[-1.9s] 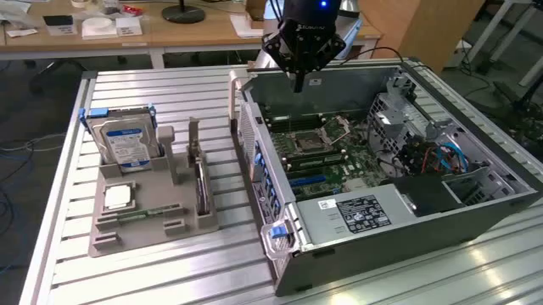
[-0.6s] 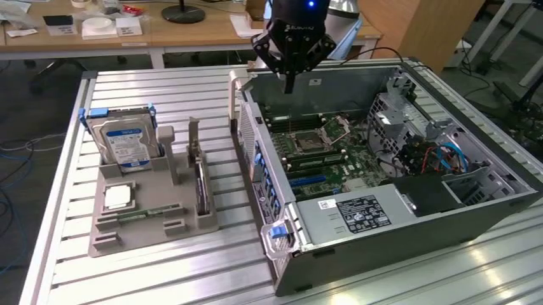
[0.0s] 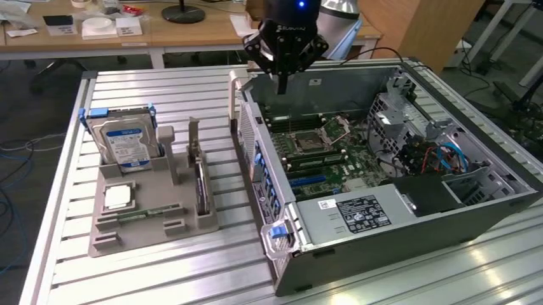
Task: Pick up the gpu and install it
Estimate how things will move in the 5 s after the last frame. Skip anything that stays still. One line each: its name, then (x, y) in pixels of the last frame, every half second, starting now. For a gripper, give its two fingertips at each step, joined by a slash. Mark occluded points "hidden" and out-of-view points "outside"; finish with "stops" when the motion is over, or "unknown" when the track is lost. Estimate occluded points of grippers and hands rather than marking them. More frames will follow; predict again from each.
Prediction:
gripper: (279, 91)/(279, 91) (273, 92)/(273, 92) (268, 93)/(267, 93) (262, 94)/(262, 94) (257, 95)/(257, 95) (252, 96)/(251, 96) (246, 97)/(246, 97) (241, 98)/(240, 98) (236, 99)/(235, 99) (230, 99)/(230, 99) (224, 100)/(224, 100)

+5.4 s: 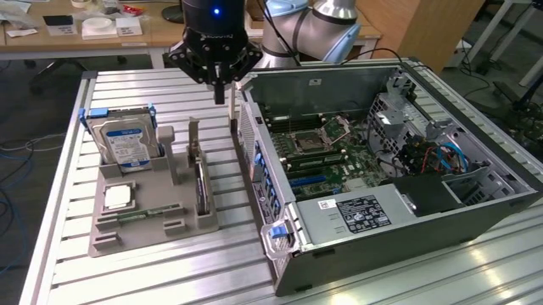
gripper: (219, 101)/(219, 101) (213, 102)/(213, 102) (207, 103)/(207, 103) (201, 105)/(200, 105) (195, 106)/(194, 107) (189, 109)/(188, 109) (185, 111)/(184, 111) stops

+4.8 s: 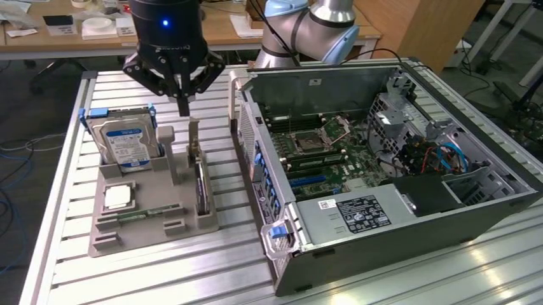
gripper: (185, 113)/(184, 113) (185, 115)/(184, 115) (185, 116)/(185, 116) (186, 118)/(185, 118) (186, 120)/(186, 120) (186, 120)/(186, 120) (186, 120)/(186, 120) (187, 120)/(186, 120) (194, 119)/(179, 120) (201, 118)/(171, 120) (207, 116)/(166, 119)

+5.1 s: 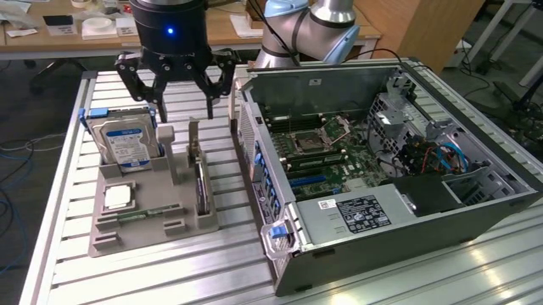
gripper: (208, 116)/(166, 119) (210, 118)/(169, 122) (210, 123)/(169, 126) (210, 125)/(170, 129) (210, 128)/(170, 132) (210, 131)/(171, 135) (210, 135)/(172, 139) (210, 138)/(172, 142) (211, 139)/(172, 143) (211, 143)/(173, 147) (211, 144)/(174, 149)

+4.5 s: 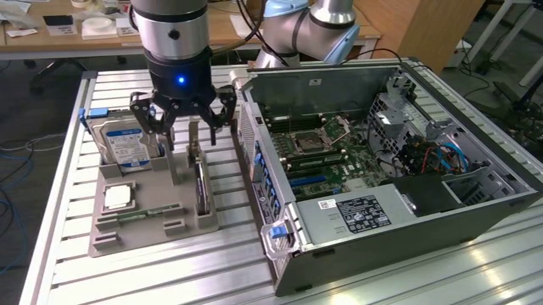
gripper: (211, 143)/(173, 147) (211, 144)/(174, 149) (213, 146)/(175, 150) (213, 150)/(176, 154) (213, 153)/(177, 157) (213, 155)/(177, 159) (213, 158)/(178, 163) (214, 163)/(179, 167) (214, 165)/(179, 169) stops

